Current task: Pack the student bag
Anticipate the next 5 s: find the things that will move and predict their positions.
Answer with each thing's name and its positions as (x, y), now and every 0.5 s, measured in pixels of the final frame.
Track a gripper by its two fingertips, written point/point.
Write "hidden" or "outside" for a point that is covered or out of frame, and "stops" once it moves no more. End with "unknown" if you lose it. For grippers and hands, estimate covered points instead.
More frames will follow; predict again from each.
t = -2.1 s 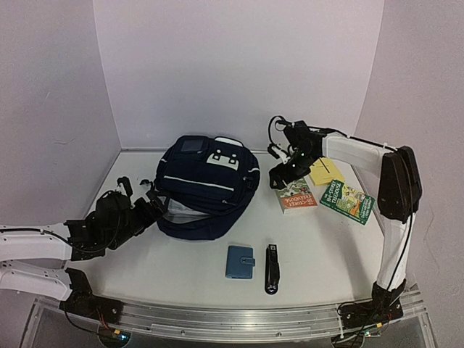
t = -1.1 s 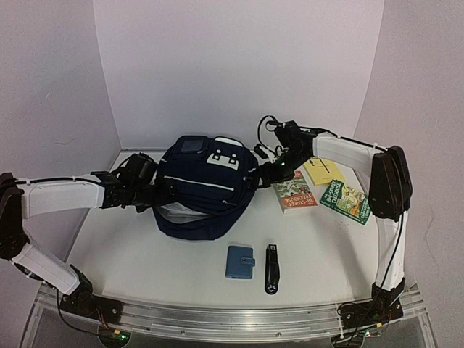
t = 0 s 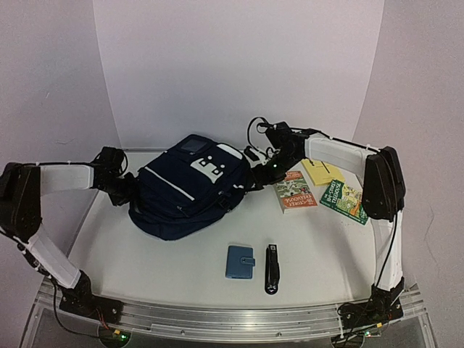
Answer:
navy blue backpack: (191, 188) (197, 180) (197, 180) (197, 180) (200, 178) (205, 175) (203, 175) stops
robot's left gripper: (136, 196)/(138, 195) (133, 178)/(148, 168) (131, 186)/(149, 173) (144, 217)/(160, 206) (152, 210)/(166, 202) (146, 195)/(161, 191) (173, 226)/(186, 228) (194, 217)/(207, 222) (197, 211)/(207, 214) (200, 209)/(200, 209) (179, 209)/(179, 209)
robot's right gripper: (246, 190)/(260, 184) (244, 201)/(254, 188) (240, 204)/(241, 187) (237, 200)/(237, 197) (232, 203)/(232, 203) (223, 200)/(223, 200) (218, 201)/(218, 201) (216, 203)/(216, 203) (215, 204)/(215, 204) (215, 205)/(215, 205) (225, 207)/(225, 207)

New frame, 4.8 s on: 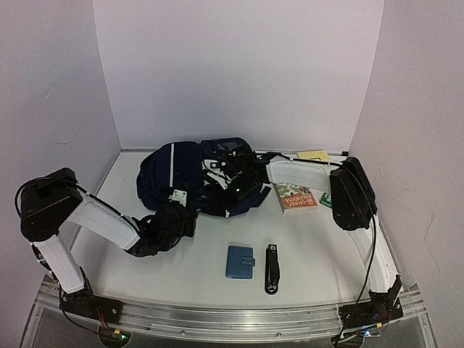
robot's left gripper: (187, 210)/(188, 210) (178, 215)/(185, 217) (198, 211)/(210, 215) (193, 211)/(204, 214) (194, 210)/(199, 212) (185, 208)/(185, 208) (184, 216)/(196, 220) (193, 208)/(205, 213) (190, 210)/(192, 211) (178, 216)/(180, 216) (167, 217)/(169, 218)
robot's right gripper: (216, 208)/(216, 207) (230, 203)/(230, 203) (216, 205)/(216, 205) (213, 206)/(213, 206) (213, 207)/(213, 207) (217, 209)/(217, 209) (220, 206)/(220, 206) (209, 207)/(209, 207) (208, 207)/(208, 207) (209, 214)/(210, 214) (222, 212)/(222, 212)

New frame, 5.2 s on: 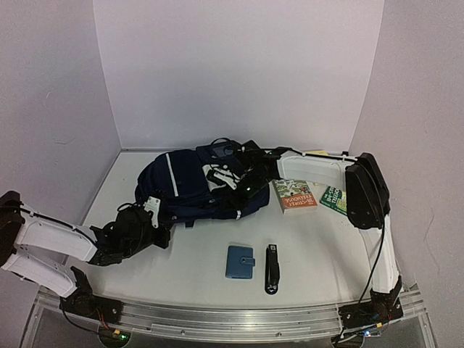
navy blue backpack: (203, 184) (204, 184) (205, 183) (206, 183) (207, 184) (207, 185) (207, 185) (209, 185) stops
robot's left gripper: (171, 221)/(172, 221) (196, 221)/(197, 222) (199, 223)/(201, 223) (202, 221)/(203, 221) (206, 218)/(207, 218) (209, 219)/(210, 219) (208, 219)/(209, 219) (185, 217)/(187, 217) (172, 222)/(173, 222) (188, 223)/(189, 223) (192, 221)/(193, 220)
robot's right gripper: (224, 208)/(226, 206) (222, 215)/(230, 203) (220, 220)/(227, 202) (230, 212)/(233, 188) (221, 219)/(221, 198) (224, 222)/(223, 203) (222, 209)/(222, 209) (219, 210)/(219, 210) (237, 207)/(237, 205) (231, 221)/(230, 202) (228, 213)/(225, 196)

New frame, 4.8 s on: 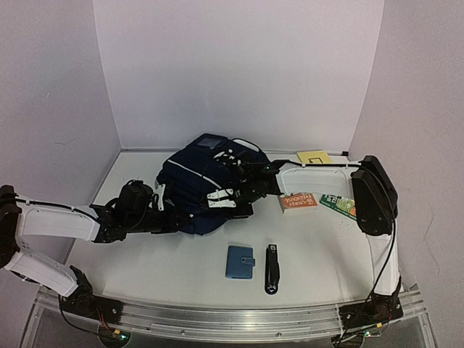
navy blue backpack: (212, 183) (210, 186) (210, 186) (212, 187) (215, 187) (215, 187) (216, 189) (219, 188) (221, 188) (221, 189) (226, 192)
robot's left gripper: (189, 221)/(190, 221) (214, 226)/(215, 226) (215, 225)/(216, 225) (201, 223)/(202, 222) (195, 224)/(196, 223) (212, 226)/(213, 226) (204, 224)/(206, 223) (193, 219)/(195, 219) (205, 222)/(206, 222) (202, 222)/(203, 222) (186, 211)/(188, 210)
robot's right gripper: (227, 216)/(224, 199) (237, 219)/(233, 200) (230, 224)/(226, 210) (228, 216)/(228, 216) (250, 220)/(246, 206) (228, 225)/(225, 209) (228, 222)/(228, 222) (257, 222)/(254, 207) (231, 228)/(228, 210) (226, 224)/(226, 223) (245, 229)/(245, 228)

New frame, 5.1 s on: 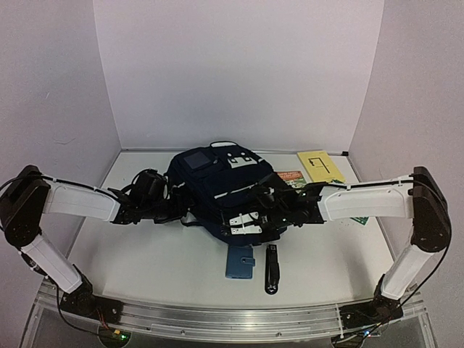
navy blue backpack: (226, 192) (223, 191) (216, 191) (216, 191) (209, 196) (201, 200) (200, 200) (201, 200) stops
robot's left gripper: (185, 210)/(186, 209) (178, 203)/(179, 202) (159, 196)/(165, 192) (165, 194)/(181, 184) (173, 207)/(188, 197) (148, 194)/(166, 180) (147, 196)/(165, 183) (152, 207)/(169, 195) (152, 207)/(169, 196) (152, 214)/(171, 206) (162, 215)/(178, 208)
robot's right gripper: (247, 228)/(247, 228) (242, 222)/(241, 221) (220, 214)/(224, 188) (268, 185)/(283, 176) (238, 222)/(250, 216) (216, 229)/(227, 218) (247, 195)/(258, 187) (243, 213)/(252, 204) (245, 211)/(246, 210) stops

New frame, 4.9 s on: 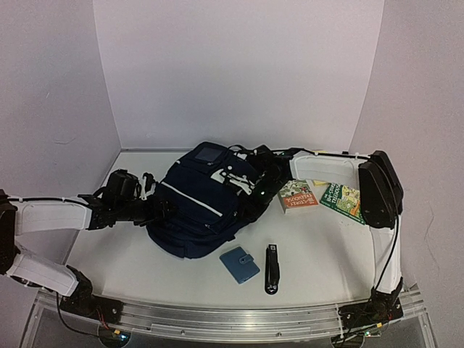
navy blue backpack: (204, 199) (201, 189) (203, 193) (203, 193) (204, 194) (204, 195) (200, 195) (195, 193) stops
robot's left gripper: (161, 215)/(178, 208) (160, 213)/(177, 204) (177, 224)/(191, 216) (175, 220)/(185, 213) (179, 211)/(180, 210) (174, 212)/(175, 211) (168, 209)/(169, 208) (142, 191)/(157, 181) (175, 222)/(192, 222) (179, 227)/(196, 228) (178, 233)/(187, 234)
robot's right gripper: (241, 217)/(241, 217) (238, 191)/(239, 191) (234, 220)/(234, 220) (227, 222)/(227, 222) (226, 217)/(226, 217) (214, 225)/(214, 225) (201, 232)/(206, 229) (216, 199)/(225, 194) (217, 201)/(225, 194) stops

